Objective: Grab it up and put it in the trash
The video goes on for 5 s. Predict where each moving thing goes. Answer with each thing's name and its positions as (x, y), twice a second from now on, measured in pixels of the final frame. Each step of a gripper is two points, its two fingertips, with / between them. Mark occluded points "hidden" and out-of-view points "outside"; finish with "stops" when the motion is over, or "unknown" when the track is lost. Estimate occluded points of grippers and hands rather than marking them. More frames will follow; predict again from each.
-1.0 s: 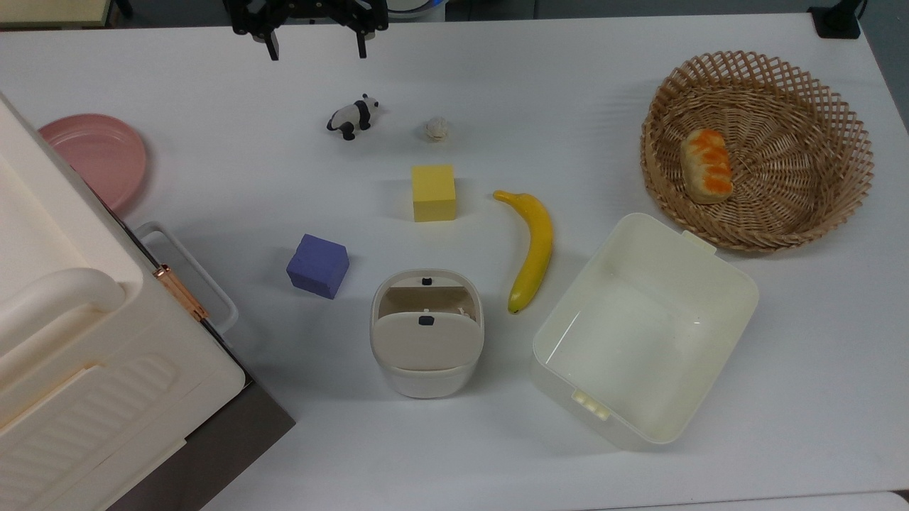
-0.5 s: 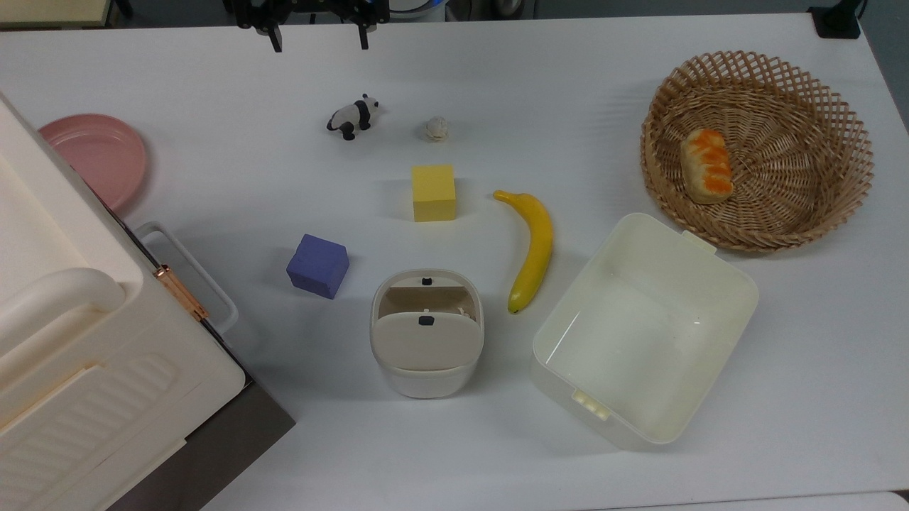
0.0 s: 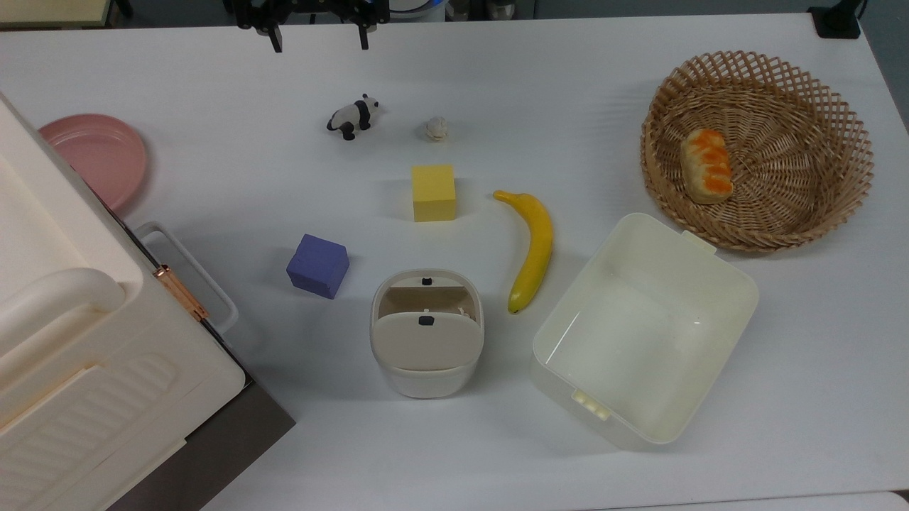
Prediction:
robot gripper: (278, 51)/(365, 48) (278, 51)/(365, 48) (280, 52)/(367, 49) (282, 55)/(369, 52) (297, 65)/(382, 61) (362, 98)/(433, 84) (397, 98)/(456, 81) (409, 117)/(456, 101) (420, 136)/(457, 123) (429, 136)/(454, 126) (433, 119)/(454, 112)

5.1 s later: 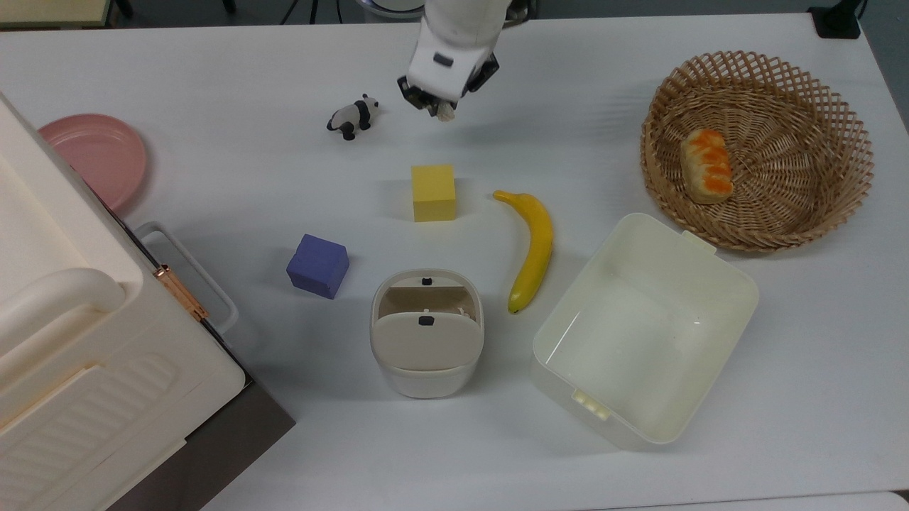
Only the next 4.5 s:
crumpled white paper ball: (445, 109) (415, 46) (374, 31) (337, 54) (342, 135) (377, 230) (402, 283) hidden hidden hidden
robot gripper: (433, 115)/(454, 108) (401, 52)/(428, 46) (358, 35)/(388, 31) (322, 58)/(351, 54) (327, 139)/(357, 138) (362, 235)/(391, 234) (384, 287)/(420, 286) (373, 264)/(445, 265) (338, 123)/(429, 128) (318, 57)/(408, 64)

